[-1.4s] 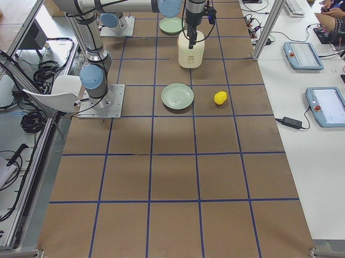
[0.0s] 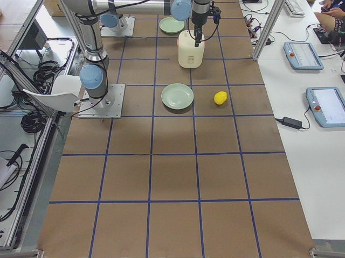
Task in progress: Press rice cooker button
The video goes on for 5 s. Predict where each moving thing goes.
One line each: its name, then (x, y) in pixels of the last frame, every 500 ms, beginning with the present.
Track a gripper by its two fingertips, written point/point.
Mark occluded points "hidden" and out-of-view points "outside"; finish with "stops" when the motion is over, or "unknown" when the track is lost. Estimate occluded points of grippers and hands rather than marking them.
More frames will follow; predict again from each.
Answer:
black robot gripper: (196, 47)/(197, 47) (196, 43)/(198, 43) (196, 39)/(198, 39) (195, 43)/(196, 43) (194, 44)/(196, 44) (194, 44)/(196, 44) (194, 44)/(196, 44) (194, 44)/(196, 44) (194, 44)/(196, 44) (193, 40)/(195, 40) (193, 38)/(195, 38)

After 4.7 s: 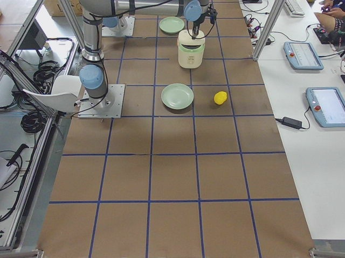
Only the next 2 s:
cream rice cooker: (191, 48) (191, 44) (191, 41) stops

